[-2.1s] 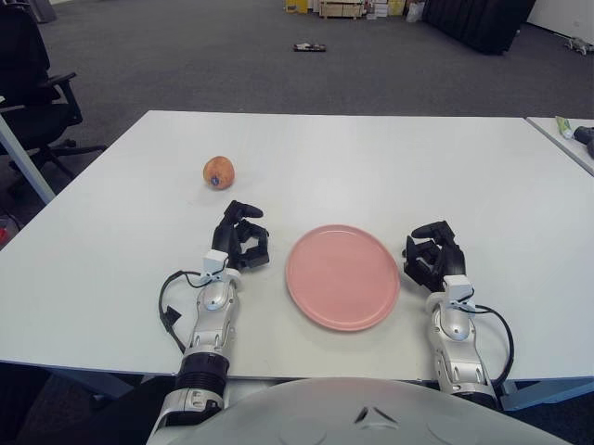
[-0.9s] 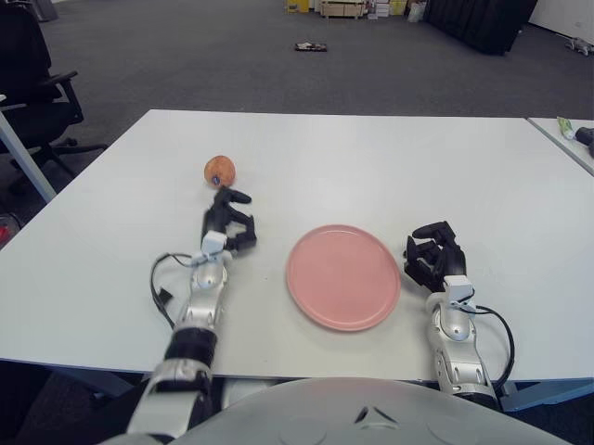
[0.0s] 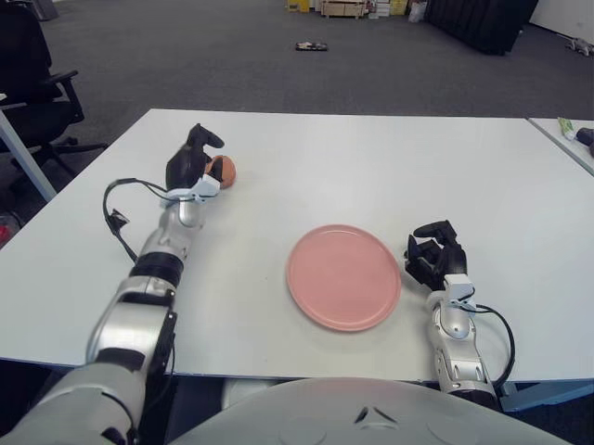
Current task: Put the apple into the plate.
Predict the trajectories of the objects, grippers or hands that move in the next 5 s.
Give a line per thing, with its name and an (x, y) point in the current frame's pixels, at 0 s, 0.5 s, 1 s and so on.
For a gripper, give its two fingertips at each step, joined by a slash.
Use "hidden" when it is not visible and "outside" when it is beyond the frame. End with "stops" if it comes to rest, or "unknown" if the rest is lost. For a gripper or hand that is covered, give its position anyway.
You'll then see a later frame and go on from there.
red-orange apple: (220, 172) (220, 172) (220, 172) (220, 172) (220, 172) (220, 172) (220, 173) (219, 173) (221, 180) (228, 188) (234, 190)
left gripper: (221, 159)/(224, 145) (222, 138)/(210, 115) (237, 153)/(214, 113) (243, 169)/(222, 121) (248, 184)/(229, 144) (248, 190)/(230, 157) (247, 188)/(229, 159) (245, 179)/(228, 158) (243, 175)/(229, 162) (243, 175)/(232, 168) (247, 176)/(238, 170)
right gripper: (410, 235)/(414, 234) (410, 235)/(414, 233) (410, 234)/(414, 232) (410, 234)/(415, 232) (412, 234)/(416, 232) (415, 236)/(419, 234) (419, 238)/(423, 236) stops

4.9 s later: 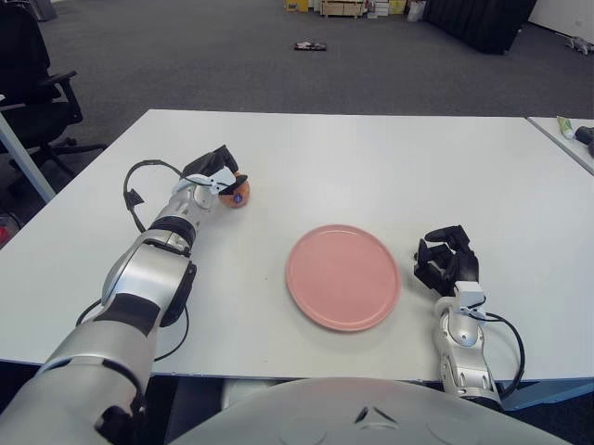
red-orange apple: (234, 190) (235, 190) (241, 186) (249, 184) (251, 177) (252, 176) (252, 177) (251, 178) (246, 184) stops
left gripper: (247, 176)/(238, 170) (248, 176)/(239, 170) (251, 183)/(245, 168) (258, 190)/(256, 165) (267, 197)/(265, 164) (271, 201)/(269, 165) (271, 201)/(269, 165) (269, 198)/(266, 166) (256, 194)/(261, 170) stops
right gripper: (421, 239)/(425, 237) (421, 239)/(425, 237) (421, 239)/(425, 237) (421, 239)/(425, 237) (421, 239)/(425, 237) (422, 240)/(426, 238) (425, 242)/(429, 240) (428, 243)/(432, 242) (431, 245)/(434, 244) stops

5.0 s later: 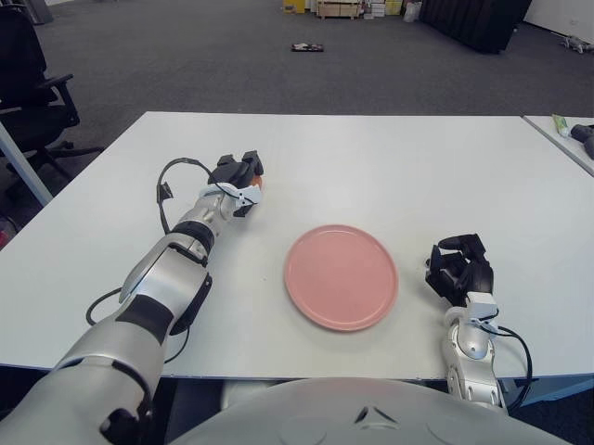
red-orange apple: (246, 184) (245, 184) (245, 185) (247, 185) (254, 173) (267, 164) (289, 177) (324, 212) (337, 252) (336, 264) (340, 263)
left gripper: (257, 195)/(262, 173) (257, 195)/(261, 173) (255, 194)/(258, 173) (256, 192)/(258, 170) (261, 180)/(264, 157) (272, 175)/(276, 149) (289, 192)/(296, 166) (317, 232)/(331, 210) (323, 270)/(347, 262) (321, 281)/(348, 279) (326, 280)/(353, 280)

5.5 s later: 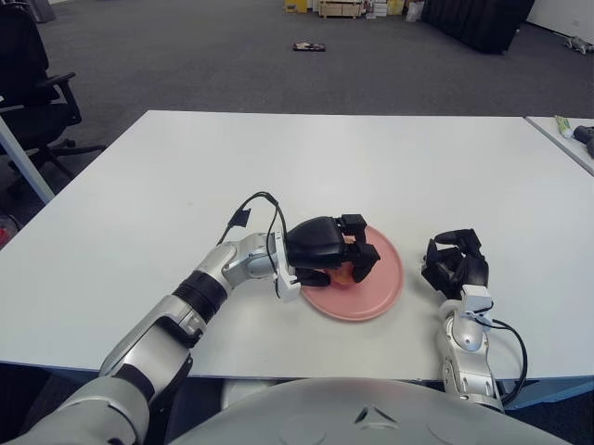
red-orange apple: (344, 262) (344, 266) (343, 270) stops
left gripper: (330, 280)/(357, 281) (335, 289)/(371, 270) (339, 297)/(385, 259) (334, 284)/(377, 230) (312, 241)/(335, 178) (285, 216)/(291, 151) (261, 199)/(267, 175) (261, 200)/(266, 188) (267, 204)/(270, 194) (274, 208)/(273, 200) (273, 209)/(273, 201)
right gripper: (431, 239)/(434, 238) (430, 239)/(434, 239) (430, 239)/(434, 239) (430, 239)/(433, 239) (429, 240)/(433, 240) (427, 242)/(430, 240) (425, 241)/(428, 239) (420, 238)/(424, 235) (415, 233)/(418, 231) (409, 229)/(413, 226) (407, 226)/(409, 223)

